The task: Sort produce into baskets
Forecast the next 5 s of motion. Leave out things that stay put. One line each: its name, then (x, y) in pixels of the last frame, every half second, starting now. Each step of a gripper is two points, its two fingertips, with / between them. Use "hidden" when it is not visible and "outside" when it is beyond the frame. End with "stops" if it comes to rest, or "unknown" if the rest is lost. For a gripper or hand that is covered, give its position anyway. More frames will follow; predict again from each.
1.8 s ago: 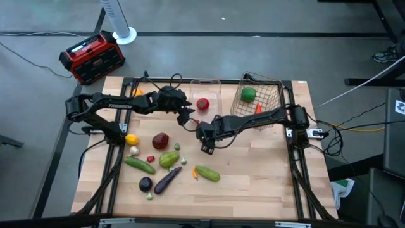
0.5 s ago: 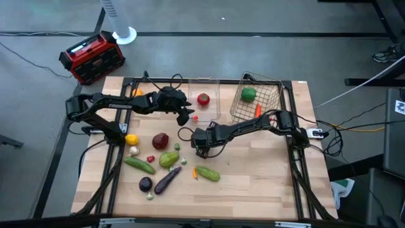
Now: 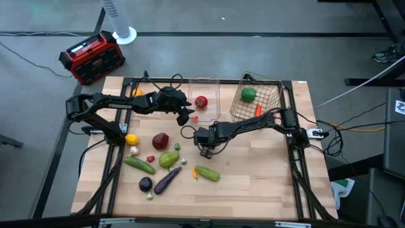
robot's left gripper: (192, 106)/(195, 111) (192, 106)/(195, 111) (192, 106)/(195, 111) (192, 106)/(195, 111) (192, 106)/(195, 111) (192, 106)/(195, 111) (192, 106)/(195, 111) (192, 105)/(195, 111) (186, 102)/(188, 109) (178, 109)/(180, 115) (179, 116)/(180, 123)
robot's right gripper: (208, 143)/(209, 141) (229, 125)/(230, 122) (249, 103)/(251, 100) (256, 101)/(259, 98) (257, 99)/(262, 94) (230, 120)/(234, 115) (215, 149)/(217, 142) (216, 154)/(218, 147) (213, 163)/(216, 151) (212, 168)/(216, 154) (207, 176)/(210, 162)

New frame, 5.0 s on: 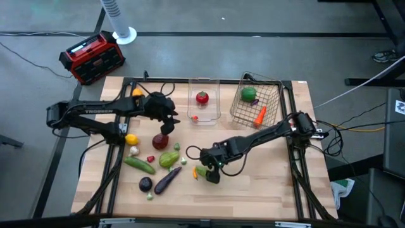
long light green gourd: (208, 173) (207, 173) (206, 174) (219, 150) (231, 126) (241, 108) (243, 111) (245, 115) stops
robot's left gripper: (179, 116)/(180, 122) (179, 120)/(180, 127) (179, 120)/(180, 127) (179, 120)/(180, 127) (178, 121)/(179, 127) (176, 122)/(177, 128) (174, 122)/(175, 129) (171, 124)/(172, 130) (170, 124)/(172, 130) (166, 121)/(170, 126) (154, 127)/(163, 133)
robot's right gripper: (207, 176)/(210, 162) (209, 181)/(211, 167) (209, 181)/(210, 172) (211, 174)/(213, 166) (230, 129)/(233, 121) (244, 102)/(249, 96) (247, 97)/(253, 91) (245, 99)/(255, 89) (240, 97)/(251, 87) (230, 89)/(242, 80) (226, 87)/(238, 78)

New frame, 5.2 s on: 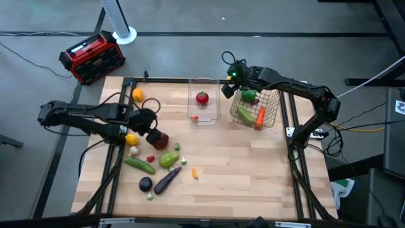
large dark red fruit: (160, 141) (160, 141) (160, 141) (168, 134) (176, 126) (186, 116) (195, 105) stops
robot's left gripper: (154, 133)/(162, 140) (153, 135)/(163, 142) (156, 137)/(167, 144) (156, 138)/(168, 145) (163, 135)/(172, 140) (183, 109)/(190, 114) (193, 101)/(200, 107) (194, 102)/(200, 110) (193, 96)/(200, 103) (193, 96)/(199, 103) (194, 99)/(200, 106)

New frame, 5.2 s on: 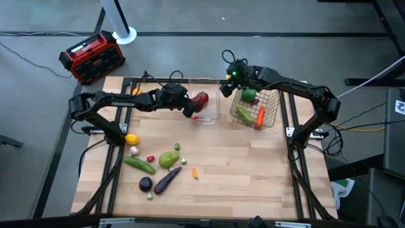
large dark red fruit: (197, 104) (202, 106) (208, 108) stops
yellow-orange citrus fruit: (137, 94) hidden hidden (137, 94) (137, 94) (138, 95) (138, 96) (138, 96) (139, 96) (139, 96) (147, 98)
robot's left gripper: (193, 101)/(200, 107) (193, 100)/(200, 108) (182, 89)/(190, 98) (161, 83)/(170, 91) (136, 84)/(150, 89) (136, 84)/(150, 87) (135, 90)/(148, 93) (134, 94)/(146, 98) (135, 95)/(144, 97) (137, 96)/(145, 98) (144, 100)/(152, 101)
robot's right gripper: (224, 85)/(236, 77) (224, 85)/(236, 77) (224, 85)/(236, 77) (224, 85)/(236, 77) (224, 85)/(236, 77) (223, 86)/(236, 77) (222, 88)/(234, 79) (221, 89)/(233, 80) (223, 89)/(234, 79) (243, 92)/(253, 78) (240, 120)/(246, 105)

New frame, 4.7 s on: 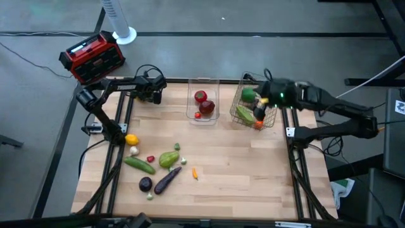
small red strawberry: (197, 115) (197, 115) (197, 115) (197, 115) (197, 115) (203, 116) (208, 116) stops
yellow-orange citrus fruit: (139, 96) (152, 99) (165, 96) (180, 100) (196, 104) (195, 107) (194, 111) stops
robot's left gripper: (138, 96)/(146, 98) (150, 100)/(159, 102) (170, 96)/(177, 97) (191, 100)/(196, 103) (192, 104)/(198, 110) (192, 103)/(199, 109) (194, 109)/(199, 115) (196, 116)/(199, 125) (186, 142)/(191, 148) (173, 148)/(178, 156) (172, 151)/(177, 161)
robot's right gripper: (245, 105)/(252, 90) (238, 127)/(243, 112) (231, 132)/(235, 117) (226, 132)/(230, 118) stops

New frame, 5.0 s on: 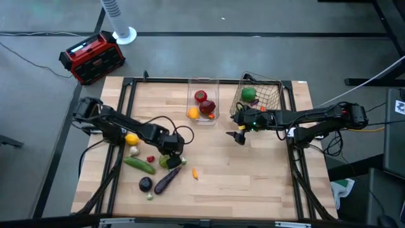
green chayote: (168, 160) (165, 160) (171, 159) (210, 135) (229, 117) (243, 103) (243, 104) (242, 107) (242, 110) stops
robot's left gripper: (172, 151)/(177, 161) (172, 154)/(175, 161) (181, 152)/(184, 159) (217, 126)/(220, 133) (238, 99)/(241, 106) (243, 92)/(247, 96) (242, 94)/(246, 97) (243, 95)/(248, 99) (244, 93)/(249, 102) (225, 97)/(229, 110) (189, 130)/(191, 144)
robot's right gripper: (226, 132)/(231, 118) (226, 132)/(231, 118) (225, 131)/(229, 116) (229, 122)/(233, 105) (235, 111)/(238, 93) (235, 112)/(239, 93) (235, 112)/(239, 93) (235, 112)/(239, 93) (237, 113)/(241, 95) (238, 114)/(242, 96) (230, 123)/(233, 105)

